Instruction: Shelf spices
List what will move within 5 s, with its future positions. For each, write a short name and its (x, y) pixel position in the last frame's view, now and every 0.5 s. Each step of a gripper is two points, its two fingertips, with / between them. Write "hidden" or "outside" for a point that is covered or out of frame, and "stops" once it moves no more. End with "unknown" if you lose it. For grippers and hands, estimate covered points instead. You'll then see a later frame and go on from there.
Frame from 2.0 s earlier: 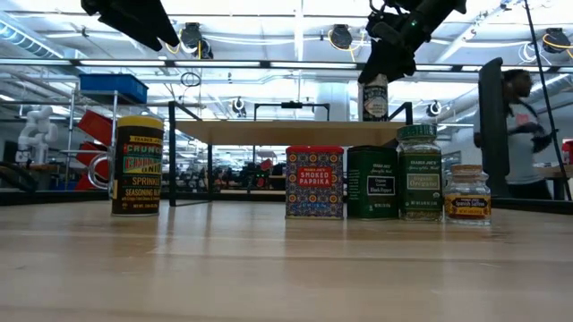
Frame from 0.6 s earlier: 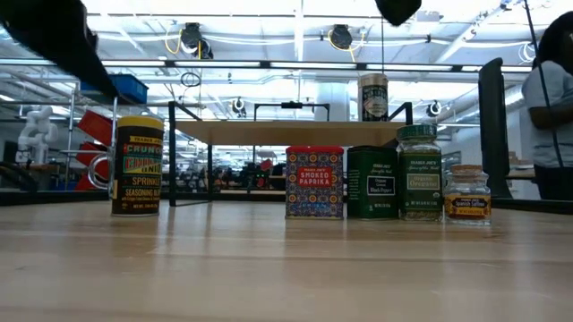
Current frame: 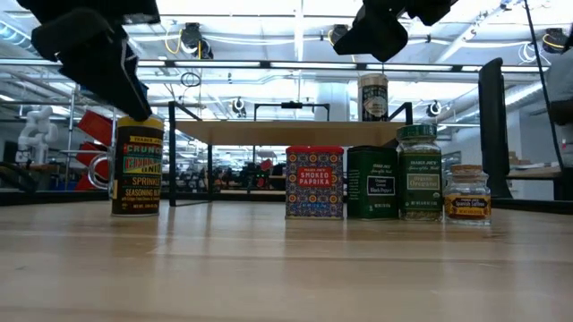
black seasoning can with yellow lid: (138, 165) (138, 165) (137, 166) (140, 165) (156, 148) (195, 97) (209, 76) (210, 72) (216, 66) (220, 63) (220, 62)
robot's left gripper: (151, 115)/(145, 120) (155, 130)/(139, 132) (153, 134)/(138, 135) (154, 133)/(140, 133) (167, 121)/(155, 117) (208, 65)/(196, 50) (215, 53)/(202, 35) (216, 50)/(201, 29) (221, 44)/(207, 22) stops
robot's right gripper: (365, 11)/(337, 51) (365, 9)/(337, 50) (365, 9)/(337, 49) outside/(327, 34) (292, 18)/(288, 52) (244, 33)/(249, 69) (211, 22)/(224, 60) (215, 30)/(226, 69) (216, 31)/(226, 70) (217, 27)/(223, 63) (214, 19)/(219, 53)

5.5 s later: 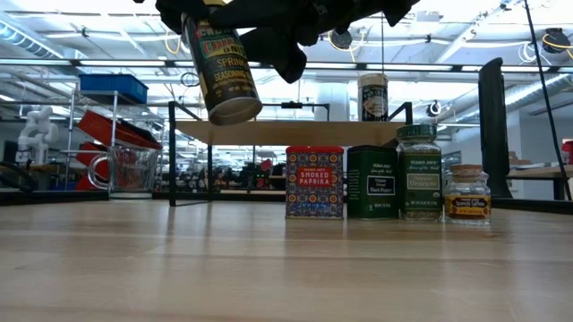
black seasoning can with yellow lid: (220, 61) (220, 61) (235, 39) (274, 7) hidden hidden hidden hidden hidden hidden hidden
robot's left gripper: (225, 41)/(210, 20) (239, 24)/outside outside outside outside outside outside outside outside outside outside
robot's right gripper: (216, 24)/(218, 49) (216, 24)/(218, 49) (233, 10)/(235, 32) outside outside outside outside outside outside outside outside

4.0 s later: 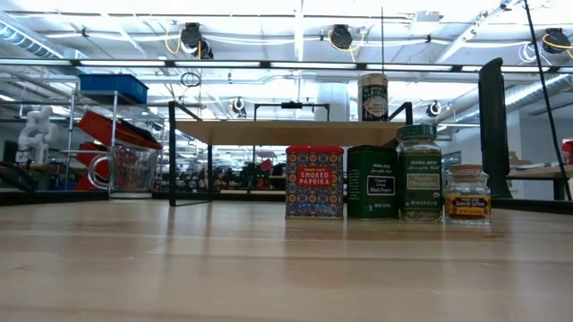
black seasoning can with yellow lid: hidden hidden hidden hidden hidden (227, 0) (238, 2) (248, 9) (251, 11) stops
robot's left gripper: outside outside outside outside outside (238, 14)/outside (233, 33)/(235, 8) (236, 51)/(238, 28) (238, 53)/(240, 32) stops
robot's right gripper: outside outside outside outside outside outside outside outside/(279, 5) outside/(275, 8) outside/(276, 5) outside/(277, 2)

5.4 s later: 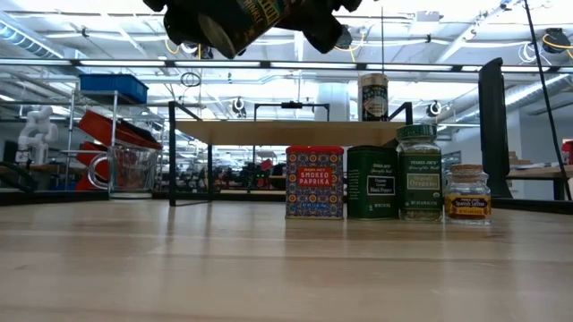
black seasoning can with yellow lid: (252, 11) (251, 10) (250, 10) (250, 10) (251, 10) (262, 6) (285, 0) (321, 19) (340, 62) (342, 89) (343, 98)
robot's left gripper: (244, 50)/(247, 29) (243, 51)/(245, 30) (243, 52)/(245, 30) (243, 52)/(244, 31) (243, 51)/(245, 27) (238, 38)/(242, 6) (218, 23)/outside (203, 26)/outside (208, 25)/(221, 5) (214, 36)/(230, 20) (214, 36)/(229, 20)
robot's right gripper: outside/(271, 21) outside/(271, 14) outside/(270, 12) outside/(272, 10) outside/(272, 12) outside/(275, 13) outside outside/(337, 3) (347, 48)/(349, 58) (349, 79)/(349, 86) (349, 83)/(350, 91)

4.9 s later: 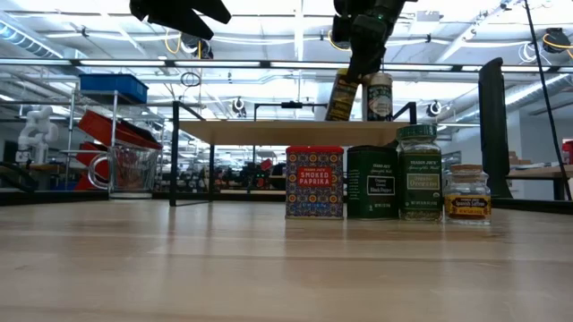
black seasoning can with yellow lid: (342, 98) (345, 98) (338, 72) (332, 91) (335, 85) (339, 79) (343, 77) (354, 91) (359, 97) stops
robot's right gripper: (348, 83)/(349, 91) (350, 83)/(351, 91) (344, 57)/(345, 65) (336, 74)/(338, 83) (335, 77)/(337, 86) (336, 76)/(338, 85) (347, 58)/(349, 68) (360, 76)/(361, 86) (361, 78)/(362, 88) (362, 77)/(363, 86) (367, 54)/(367, 65)

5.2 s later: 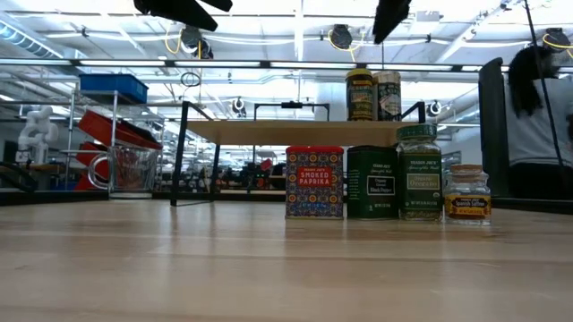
robot's left gripper: (218, 27)/(231, 8) (233, 17)/outside (251, 52)/(255, 38) (272, 84)/(275, 69) (279, 133)/(281, 134) (294, 126)/(296, 127) (306, 153)/(311, 157) (308, 157)/(314, 164) (314, 159)/(318, 160) (315, 158)/(317, 160) (312, 169)/(315, 172)
robot's right gripper: (375, 37)/(376, 45) outside outside/(418, 14) (410, 47)/(400, 78) (402, 52)/(394, 79) (401, 53)/(394, 80) (410, 46)/(401, 77) stops

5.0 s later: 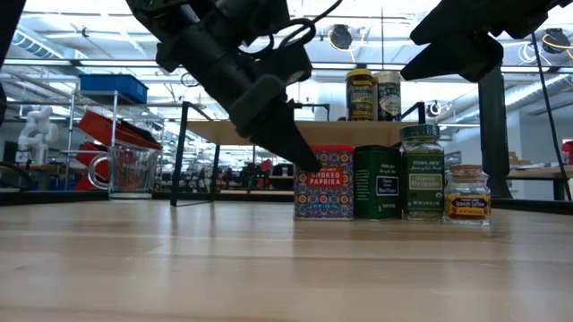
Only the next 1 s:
smoked paprika tin: (323, 182) (318, 174) (312, 166)
robot's left gripper: (312, 169)/(315, 172) (313, 167)/(317, 169) (308, 157)/(311, 158)

